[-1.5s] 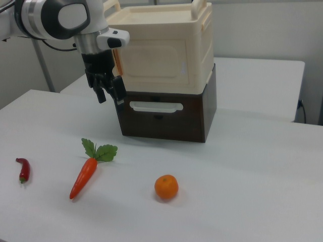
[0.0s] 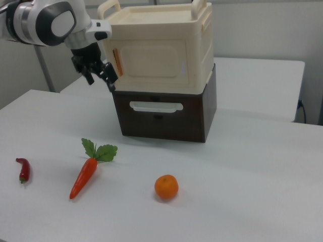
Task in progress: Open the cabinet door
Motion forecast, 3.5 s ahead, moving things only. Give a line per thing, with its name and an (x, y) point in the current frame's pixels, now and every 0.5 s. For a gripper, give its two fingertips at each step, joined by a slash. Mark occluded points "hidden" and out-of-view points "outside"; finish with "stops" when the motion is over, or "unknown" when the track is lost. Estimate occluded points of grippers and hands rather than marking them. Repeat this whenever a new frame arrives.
cream cabinet door with copper handle: (150, 62) (150, 62) (150, 62) (150, 64) (149, 67) (151, 71) (154, 75) (156, 79)
gripper: (112, 91)/(93, 85) (130, 70)/(111, 65) (122, 63)/(113, 61) (119, 62)/(116, 62) (112, 72)/(109, 72) (114, 104)/(98, 98) (115, 110)/(93, 100) (105, 101)/(86, 93)

